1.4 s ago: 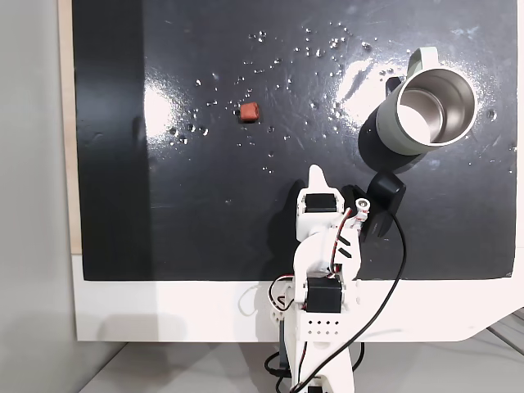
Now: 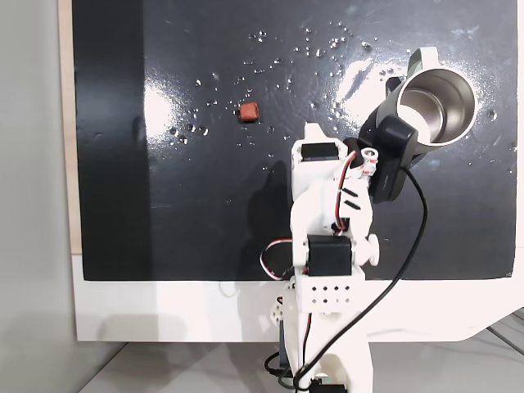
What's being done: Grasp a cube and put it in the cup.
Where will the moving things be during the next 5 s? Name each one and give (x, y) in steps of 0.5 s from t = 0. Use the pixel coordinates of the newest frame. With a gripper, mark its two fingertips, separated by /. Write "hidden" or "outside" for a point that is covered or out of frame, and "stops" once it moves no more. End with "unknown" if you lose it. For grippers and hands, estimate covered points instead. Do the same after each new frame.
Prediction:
gripper: (311, 129)/(311, 129) (287, 98)/(287, 98) (264, 103)/(264, 103) (253, 105)/(253, 105) (255, 111)/(248, 80) (257, 118)/(252, 89) (259, 123)/(254, 96) (259, 124)/(255, 101) (253, 121)/(251, 113) (251, 117)/(250, 110) (265, 86)/(264, 77)

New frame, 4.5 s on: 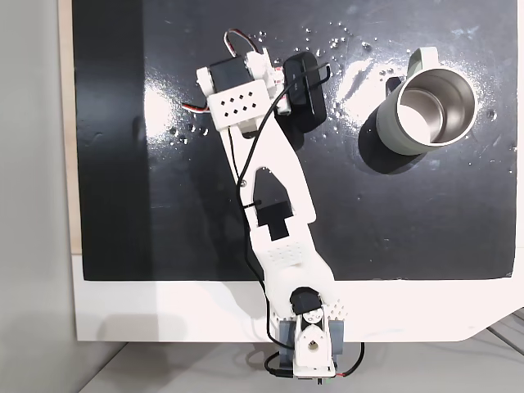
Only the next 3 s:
small red cube: hidden hidden hidden (414, 93) (440, 112) (442, 122) (427, 120)
gripper: (251, 117)/(250, 110) (265, 86)/(264, 77) (290, 71)/(291, 61) (400, 94)/(406, 84) (448, 125)/(455, 116) (444, 131)/(450, 123) (443, 134)/(464, 97)

